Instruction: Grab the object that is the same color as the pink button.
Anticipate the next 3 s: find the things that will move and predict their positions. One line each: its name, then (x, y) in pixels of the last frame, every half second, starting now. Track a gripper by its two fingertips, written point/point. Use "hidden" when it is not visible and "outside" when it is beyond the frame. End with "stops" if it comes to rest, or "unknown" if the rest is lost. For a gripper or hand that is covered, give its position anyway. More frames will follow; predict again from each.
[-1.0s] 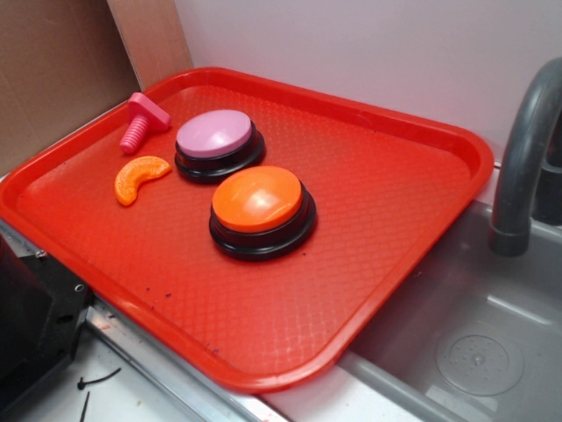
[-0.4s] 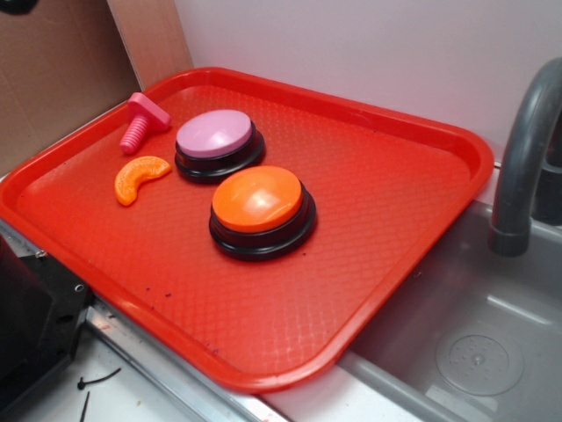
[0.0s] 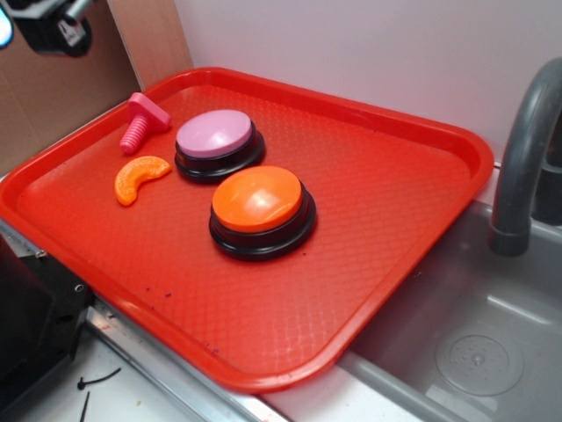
pink toy bolt: (143, 121) (143, 121) (143, 121) (143, 121) (144, 119) (133, 80) (121, 40)
robot's right gripper: (4, 34)/(67, 37) (55, 88)/(119, 79) (100, 115)/(157, 108) (126, 137)/(177, 131) (140, 136)/(169, 132) (131, 115)/(159, 113) (128, 62)/(161, 60)

